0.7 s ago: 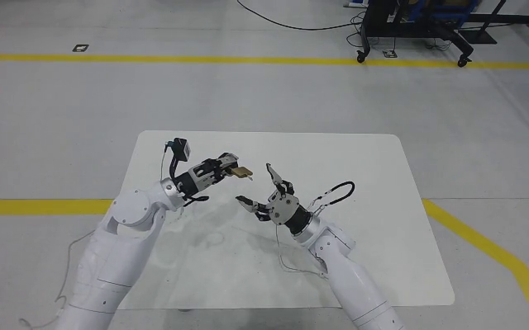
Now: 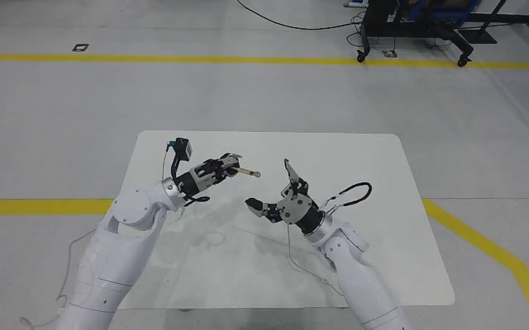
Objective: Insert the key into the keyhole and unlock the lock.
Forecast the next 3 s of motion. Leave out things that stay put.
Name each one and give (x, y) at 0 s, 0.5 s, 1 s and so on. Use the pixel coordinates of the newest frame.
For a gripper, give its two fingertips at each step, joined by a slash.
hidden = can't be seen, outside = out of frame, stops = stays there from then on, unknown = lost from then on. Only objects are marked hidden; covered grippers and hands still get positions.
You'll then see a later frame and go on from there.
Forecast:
brass padlock with key: (243, 171) (246, 175) (249, 179) (254, 192) (260, 210) (263, 206) (265, 203)
robot's left gripper: (245, 161)/(245, 160) (245, 161)/(245, 160) (245, 161)/(245, 161) (253, 184)/(253, 184) (263, 197)/(263, 197) (256, 199)/(276, 201) (240, 170)/(272, 175)
robot's right gripper: (294, 161)/(250, 205) (342, 165)/(291, 203) (380, 163)/(318, 192) stops

